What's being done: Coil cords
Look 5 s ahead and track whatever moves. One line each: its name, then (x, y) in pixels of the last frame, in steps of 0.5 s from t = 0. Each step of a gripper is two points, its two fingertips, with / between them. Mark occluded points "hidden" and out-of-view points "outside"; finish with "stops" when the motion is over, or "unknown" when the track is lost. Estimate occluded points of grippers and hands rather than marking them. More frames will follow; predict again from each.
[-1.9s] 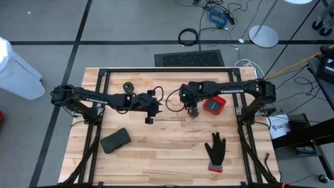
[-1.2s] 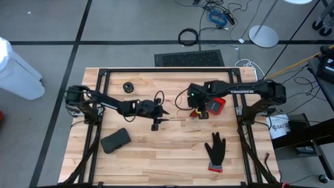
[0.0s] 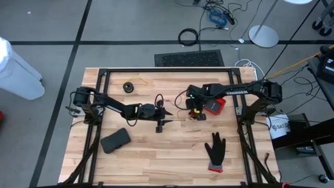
spool of red wire: (193, 114) (189, 112) (184, 111) (184, 110) (183, 108) (183, 107) (182, 104) (181, 96) (180, 90) stops
robot's left gripper: (173, 115)/(172, 121) (175, 107)/(176, 112) (179, 108)/(179, 114) (180, 106)/(180, 109) (180, 106)/(180, 108) (179, 105)/(180, 107) (179, 102)/(179, 102) (177, 94)/(177, 94) (174, 88)/(174, 88) (175, 89)/(175, 89) (176, 91)/(176, 91)
robot's right gripper: (191, 112)/(191, 112) (187, 108)/(187, 108) (182, 110)/(182, 110) (181, 108)/(181, 108) (180, 106)/(180, 106) (179, 105)/(179, 105) (180, 102)/(180, 101) (189, 92)/(190, 88) (182, 97)/(183, 94) (180, 96)/(181, 93) (179, 94)/(180, 91)

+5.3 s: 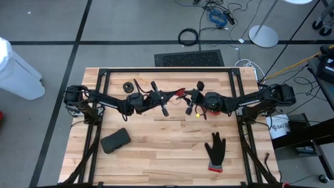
spool of red wire: (181, 93) (181, 94) (181, 95) (181, 95) (179, 91) (177, 87) (175, 83) (175, 84) (174, 85) stops
robot's left gripper: (176, 92)/(176, 92) (176, 92)/(176, 92) (176, 93)/(176, 93) (176, 94)/(176, 94) (176, 93)/(176, 93) (173, 90)/(173, 90) (171, 82)/(171, 82) (171, 84)/(171, 84) stops
robot's right gripper: (179, 95)/(181, 92) (182, 95)/(184, 92) (182, 95)/(183, 92) (181, 94)/(182, 93) (182, 94)/(183, 93) (186, 92)/(186, 92) (180, 102)/(180, 102) (182, 100)/(182, 99) (181, 105)/(181, 102) (181, 102)/(182, 98) (180, 100)/(181, 96)

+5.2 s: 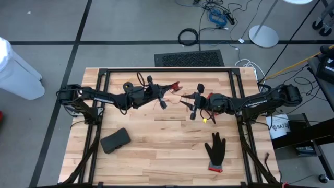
spool of red wire: (176, 87) (176, 88) (176, 90) (177, 92) (178, 93) (178, 94) (176, 94) (176, 94) (177, 89) (169, 91) (171, 89)
robot's left gripper: (171, 86)/(171, 86) (172, 87)/(172, 87) (172, 88)/(172, 88) (173, 90)/(173, 90) (173, 91)/(173, 91) (173, 92)/(173, 92) (173, 92)/(173, 92) (173, 92)/(173, 92) (173, 87)/(173, 87) (165, 89)/(165, 89) (163, 85)/(163, 85)
robot's right gripper: (180, 100)/(181, 96) (179, 100)/(180, 97) (180, 103)/(181, 100) (181, 100)/(182, 97) (179, 102)/(180, 99) (178, 102)/(179, 99) (180, 102)/(181, 100) (180, 101)/(180, 101) (179, 102)/(179, 102) (188, 90)/(188, 90) (183, 99)/(183, 99)

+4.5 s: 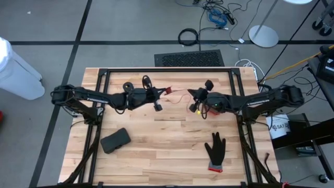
spool of red wire: (169, 91) (171, 89) (172, 87) (171, 87) (170, 88) (171, 91) (172, 93) (170, 92) (165, 89) (164, 88) (163, 86)
thin red wire: (179, 98) (178, 99) (177, 100) (179, 99) (178, 102) (175, 104) (174, 103) (173, 102) (171, 100) stops
robot's left gripper: (165, 89)/(165, 89) (163, 85)/(163, 85) (167, 77)/(167, 77) (166, 85)/(166, 85) (165, 85)/(165, 85) (167, 89)/(167, 89) (167, 90)/(167, 90) (167, 91)/(167, 91) (160, 85)/(160, 85) (165, 80)/(165, 80) (160, 88)/(160, 88)
robot's right gripper: (188, 90)/(188, 90) (183, 99)/(183, 99) (179, 104)/(179, 104) (195, 89)/(195, 89) (191, 104)/(193, 99) (178, 100)/(180, 94) (174, 97)/(176, 91) (172, 94)/(173, 92) (174, 94)/(174, 94) (169, 100)/(169, 100) (176, 91)/(176, 91)

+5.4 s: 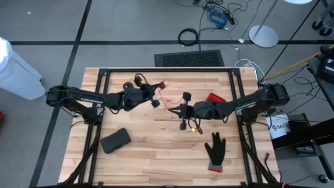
spool of red wire: (162, 86) (162, 90) (162, 94) (164, 95) (171, 100) (169, 100) (168, 99) (171, 102) stops
thin red wire: (169, 101) (172, 100) (175, 99) (172, 102) (171, 106) (170, 106) (171, 106) (173, 108) (174, 109) stops
robot's left gripper: (159, 84)/(159, 84) (166, 92)/(166, 92) (159, 92)/(159, 92) (161, 93)/(161, 93) (166, 98)/(166, 98) (167, 98)/(167, 98) (164, 97)/(164, 97) (167, 100)/(167, 100) (164, 99)/(164, 99) stops
robot's right gripper: (169, 110)/(169, 110) (177, 100)/(177, 100) (184, 97)/(185, 96) (178, 107)/(180, 101) (170, 102)/(172, 96) (171, 98)/(171, 98) (174, 101)/(174, 100) (169, 102)/(171, 97) (174, 105)/(175, 100) (174, 105)/(176, 101) (173, 102)/(174, 97)

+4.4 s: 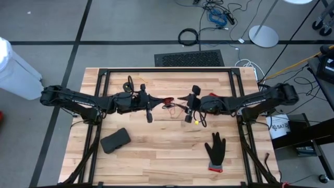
spool of red wire: (168, 103) (168, 104) (167, 103) (166, 96) (167, 96) (166, 99) (165, 91) (166, 95) (162, 93) (162, 82) (163, 81)
robot's left gripper: (164, 100)/(164, 100) (164, 101)/(164, 101) (164, 101)/(164, 101) (158, 93)/(158, 93) (165, 87)/(165, 87) (163, 98)/(163, 98) (159, 86)/(159, 86) (166, 98)/(166, 98) (157, 91)/(157, 91) (159, 79)/(159, 79) (159, 79)/(159, 79)
robot's right gripper: (176, 104)/(177, 99) (173, 102)/(174, 97) (172, 102)/(173, 100) (172, 104)/(172, 104) (170, 110)/(170, 110) (179, 96)/(179, 96) (170, 110)/(170, 110) (177, 96)/(177, 96) (172, 105)/(172, 105) (170, 112)/(170, 112) (173, 114)/(173, 113)

